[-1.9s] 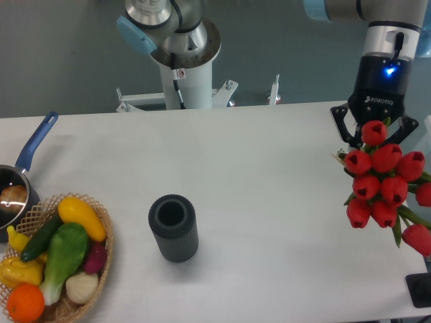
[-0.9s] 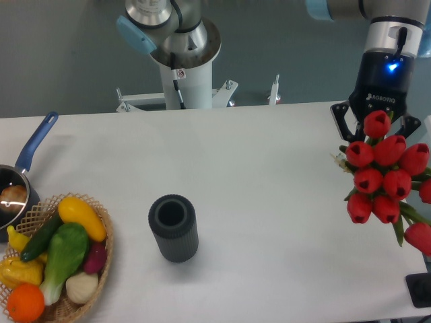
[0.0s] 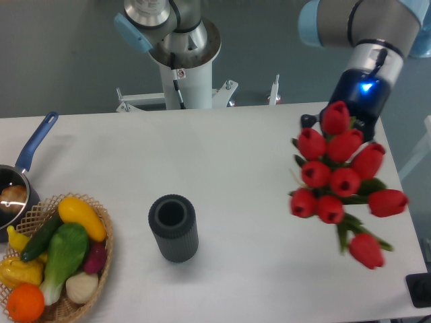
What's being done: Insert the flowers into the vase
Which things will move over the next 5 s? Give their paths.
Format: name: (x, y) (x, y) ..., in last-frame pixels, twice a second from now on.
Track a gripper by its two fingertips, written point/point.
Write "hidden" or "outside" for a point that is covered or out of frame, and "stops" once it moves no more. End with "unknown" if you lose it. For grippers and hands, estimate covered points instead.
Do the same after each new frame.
red tulip bouquet: (341, 177) (284, 154) (249, 140) (213, 143) (182, 142) (171, 140) (167, 144) (169, 154) (173, 169) (177, 180) (179, 185)
gripper: (321, 191)/(309, 186) (266, 186)/(256, 178) (238, 176)/(229, 168) (207, 185)/(199, 177) (185, 185)/(178, 177) (175, 182)/(168, 174) (171, 183)/(164, 175) (173, 190)/(166, 182) (176, 202)/(170, 194) (180, 210)/(174, 203) (183, 212)/(177, 205)

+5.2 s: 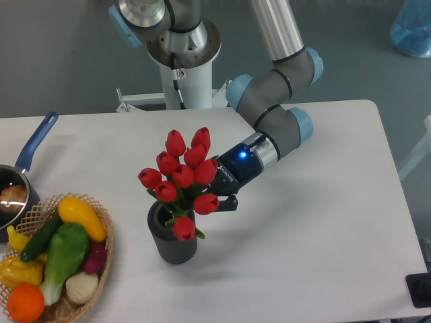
red tulip bouquet: (180, 186) (178, 188) (176, 190) (173, 192) (170, 193) (166, 192) (169, 199) (166, 207) (162, 208) stops
gripper: (183, 212)/(177, 205) (182, 212)/(176, 205) (179, 216)/(173, 209) (177, 216)/(171, 208) (179, 217)/(171, 207) (181, 219)/(169, 205) (184, 222)/(168, 201) (191, 224)/(168, 195) (200, 225)/(174, 193) (215, 217)/(187, 188) (268, 203)/(231, 178)

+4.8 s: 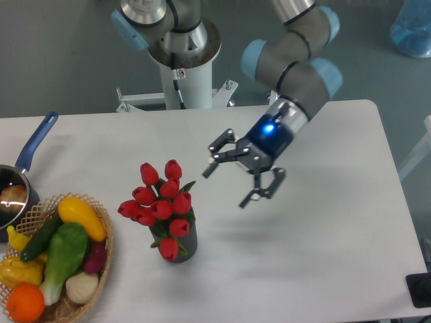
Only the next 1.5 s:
gripper: (237, 202)/(204, 174) (302, 177)/(260, 157) (346, 123)/(301, 118) (365, 88)/(323, 85)

